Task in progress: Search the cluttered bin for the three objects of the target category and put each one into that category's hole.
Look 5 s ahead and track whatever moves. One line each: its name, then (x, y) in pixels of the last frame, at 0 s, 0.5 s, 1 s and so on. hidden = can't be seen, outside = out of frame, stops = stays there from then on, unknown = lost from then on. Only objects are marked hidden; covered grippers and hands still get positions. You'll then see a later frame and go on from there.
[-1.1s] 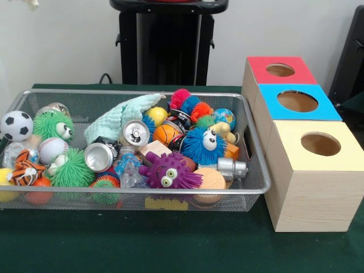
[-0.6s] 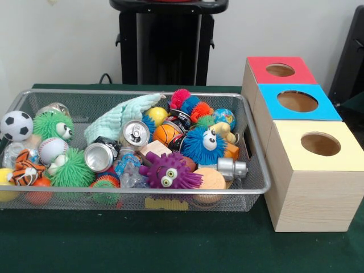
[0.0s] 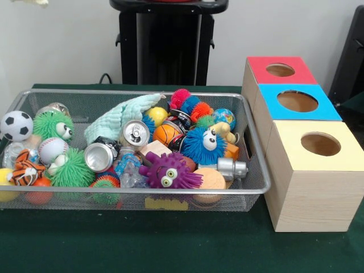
cream cloth: (33, 2) (21, 13) (15, 31) (9, 46) (4, 52) (3, 58) hidden (23, 30) hidden (14, 19) (15, 17)

